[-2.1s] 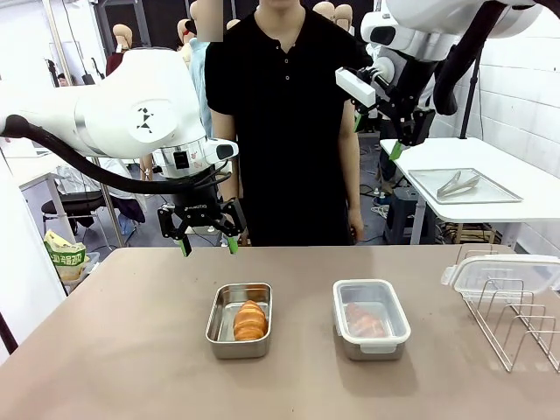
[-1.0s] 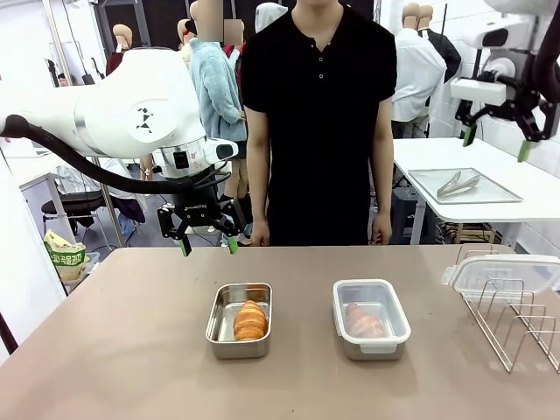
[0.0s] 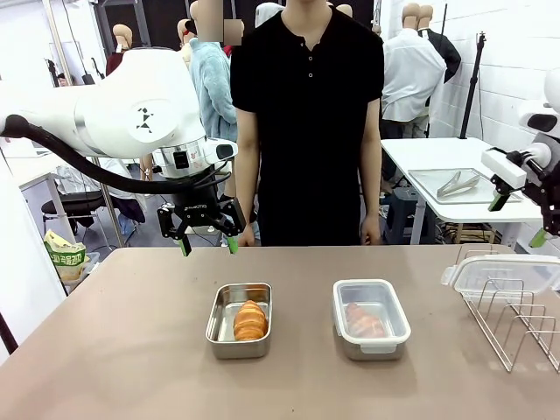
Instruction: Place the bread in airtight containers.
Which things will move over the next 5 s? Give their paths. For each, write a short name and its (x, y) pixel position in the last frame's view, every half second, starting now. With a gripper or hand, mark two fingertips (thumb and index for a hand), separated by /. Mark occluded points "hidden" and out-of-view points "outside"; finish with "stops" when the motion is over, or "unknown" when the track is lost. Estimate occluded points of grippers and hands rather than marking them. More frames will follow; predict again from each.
clear plastic lid with white rim: (507, 275) (507, 275) (507, 275) (507, 275) (507, 275) (507, 275) (505, 275) (503, 274) (503, 272) (509, 248) (486, 208)
robot's right gripper: (496, 213)/(532, 246) (494, 212)/(531, 244) (493, 230)/(524, 261) (496, 238)/(528, 268) (493, 247)/(525, 276) (489, 256)/(518, 284) (493, 267)/(513, 287) (499, 274)/(503, 278) (499, 273)/(501, 276) (510, 245)/(512, 247) (510, 208)/(513, 211)

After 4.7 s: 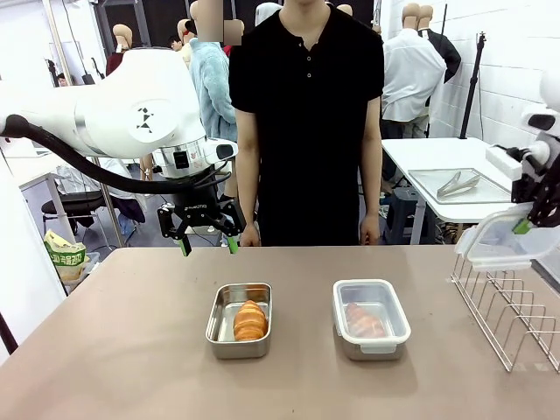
clear plastic lid with white rim: (512, 237) (468, 188) (424, 166) (381, 144) stops
hand on the left: (257, 247)/(251, 255) (257, 247)/(251, 255) (257, 247)/(251, 255) (256, 247)/(250, 255) (283, 218)/(283, 227) (311, 189)/(315, 200) (336, 169)/(345, 178) (351, 157)/(363, 165) stops
hand on the right: (362, 242)/(369, 248) (361, 242)/(368, 248) (361, 242)/(368, 248) (361, 242)/(367, 248) (374, 212)/(374, 224) (388, 182)/(381, 200) (390, 154)/(385, 173) (392, 137)/(388, 157) stops
robot's right gripper: (516, 234)/(518, 236) (484, 183)/(486, 185) (401, 140)/(403, 143) (389, 138)/(391, 140) stops

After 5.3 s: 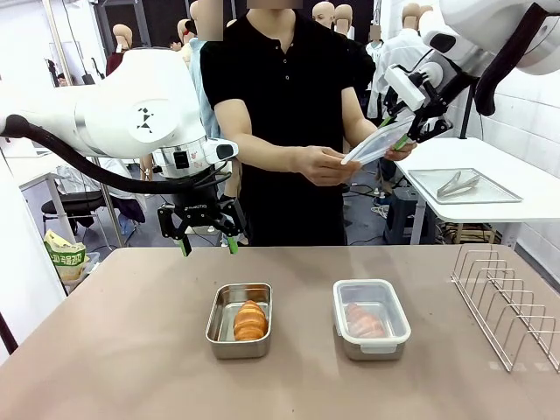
clear plastic lid with white rim: (381, 141) (380, 140) (379, 140) (372, 144) (329, 182) (268, 253) (240, 312) stops
hand on the left: (347, 157)/(360, 165) (345, 157)/(358, 165) (342, 158)/(355, 165) (335, 163)/(347, 169) (296, 193)/(299, 202) (241, 252)/(231, 265) (216, 309)/(194, 320) (229, 293)/(214, 310) (234, 279)/(230, 298) (223, 260)/(229, 271) (232, 233)/(225, 246)
hand on the right: (389, 136)/(385, 157) (387, 134)/(383, 156) (385, 135)/(381, 157) (382, 136)/(372, 157) (348, 173)/(343, 189) (292, 245)/(308, 259) (263, 299)/(285, 314) (254, 306)/(263, 323) (229, 321)/(235, 342) (244, 277)/(251, 294) (317, 223)/(319, 231)
robot's right gripper: (381, 131)/(395, 148) (381, 120)/(407, 152) stops

